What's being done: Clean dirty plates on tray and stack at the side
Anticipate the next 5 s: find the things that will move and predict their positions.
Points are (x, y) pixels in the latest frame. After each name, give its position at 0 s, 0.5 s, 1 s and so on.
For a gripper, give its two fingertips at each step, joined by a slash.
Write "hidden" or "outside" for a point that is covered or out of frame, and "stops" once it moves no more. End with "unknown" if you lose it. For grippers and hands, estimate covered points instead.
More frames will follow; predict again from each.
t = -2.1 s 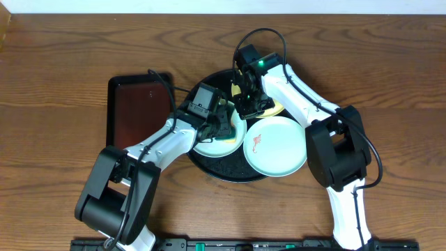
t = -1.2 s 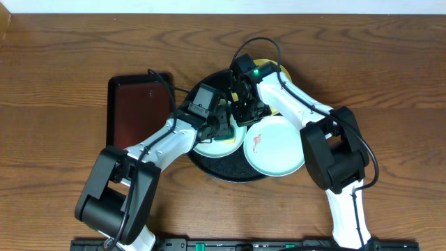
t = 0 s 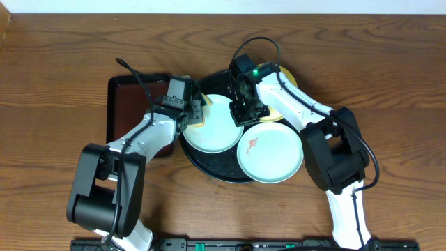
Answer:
green and yellow sponge: (198, 112) (190, 95) (205, 109) (220, 128) hidden hidden hidden (146, 119) stops
pale green plate: (213, 123) (215, 129) (218, 135) (218, 134) (217, 133) (220, 123) (224, 112) (224, 95) (218, 79) stops
light blue plate with red stain: (270, 153) (274, 151) (279, 149) stops
robot's left gripper: (185, 107)/(187, 107) (166, 81)/(168, 81) (202, 111)/(204, 111) (214, 126)/(216, 126) (174, 102)/(176, 102) (128, 99)/(130, 98) (128, 113)/(147, 105) stops
robot's right gripper: (244, 124)/(244, 124) (248, 126)/(248, 126) (248, 126)/(248, 126) (248, 126)/(248, 126) (247, 126)/(247, 126) (247, 125)/(247, 125) (244, 105)/(244, 105) (249, 72)/(249, 72) (226, 55)/(226, 55) stops

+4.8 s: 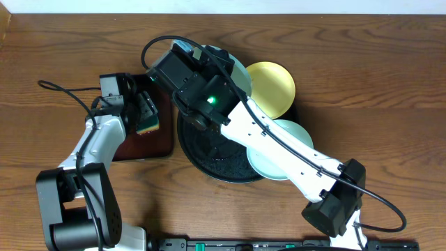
pale green plate: (219, 79) (220, 81) (255, 67) (349, 47) (337, 64) (325, 81) stops
robot's right gripper: (225, 53)/(225, 53) (226, 60)/(226, 60) (292, 44)/(292, 44) (386, 63)/(386, 63) (359, 80)/(363, 82) (333, 55)/(360, 64) (306, 52)/(337, 56) (301, 54)/(331, 57) (294, 56)/(324, 58) (298, 56)/(331, 58) (333, 77)/(371, 85)

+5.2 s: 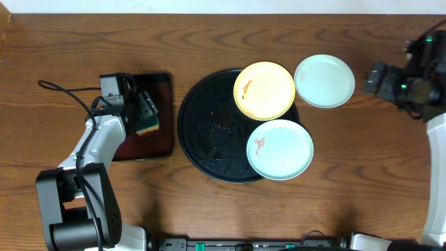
robot's left gripper: (126, 114)/(149, 104) (126, 114)/(149, 104) (127, 99)/(148, 89) (131, 103)/(152, 93) stops
robot's right gripper: (366, 78)/(405, 93) (377, 80)/(416, 96) stops

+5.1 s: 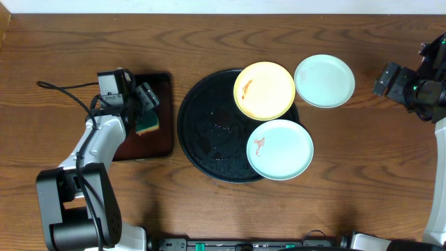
robot's left gripper: (131, 103)/(152, 93) (131, 103)/(152, 93) (131, 103)/(152, 93) (131, 103)/(152, 93) (131, 103)/(152, 93) (131, 103)/(152, 93) (134, 93)/(154, 81) (150, 79)/(173, 70) (117, 107)/(140, 97) (131, 113)/(150, 106) (138, 119)/(146, 116)
robot's right gripper: (377, 80)/(416, 96) (377, 80)/(416, 96) (377, 80)/(416, 96) (377, 80)/(416, 96) (377, 80)/(416, 96) (381, 90)/(425, 102) (359, 74)/(395, 84) (356, 69)/(391, 78) (355, 71)/(388, 81) (353, 73)/(386, 84) (355, 75)/(384, 85)

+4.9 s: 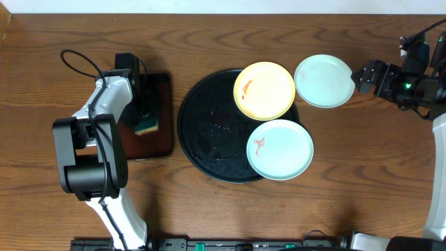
green and yellow sponge: (145, 119) (142, 116) (137, 105) (138, 107) (138, 108) (138, 108) (140, 104) (140, 96) (162, 90) (213, 110) (215, 116)
yellow plate: (264, 91) (264, 91) (264, 91) (262, 92) (250, 94) (239, 97) (236, 103) (232, 107) (223, 113) (219, 117) (220, 117)
robot's left gripper: (135, 120)/(150, 115) (134, 108)/(137, 107) (130, 103)/(133, 102) (131, 104)/(133, 104) (131, 104)/(133, 104) (132, 105)/(135, 104) (135, 102)/(138, 101) (131, 95)/(134, 95) (165, 86)/(168, 85) (211, 110)/(214, 109) (204, 114)/(215, 113)
robot's right gripper: (352, 75)/(386, 86) (357, 72)/(375, 77) (310, 66)/(324, 69) (285, 84)/(296, 85) (283, 91)/(288, 91) (269, 100)/(269, 100) (265, 103)/(265, 103) (261, 104)/(261, 104) (250, 107)/(250, 107) stops

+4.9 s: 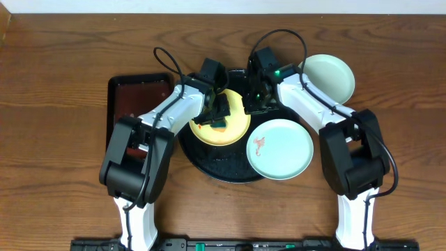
green and yellow sponge: (218, 116) (207, 115) (208, 117) (210, 118) (212, 119) (214, 120) (207, 118) (199, 114) stops
yellow plate: (220, 117) (220, 117) (220, 117) (220, 117) (221, 117) (223, 116) (222, 115) (212, 114) stops
robot's left gripper: (216, 115)/(218, 114) (194, 114)/(210, 113) (196, 107)/(212, 106) (197, 110)/(219, 111) (205, 111)/(211, 111) (210, 113)/(211, 113) (197, 108)/(198, 108) (205, 101)/(216, 101) (176, 99)/(200, 97) (180, 101)/(198, 100) (189, 108)/(209, 108)
robot's right gripper: (250, 108)/(250, 108) (251, 109)/(251, 109) (251, 109)/(251, 109) (251, 109)/(251, 109) (252, 109)/(252, 109) (254, 108)/(254, 108) (255, 109)/(255, 109) (260, 107)/(262, 107) (242, 105)/(252, 103) (241, 112)/(241, 112) (242, 112)/(242, 112)

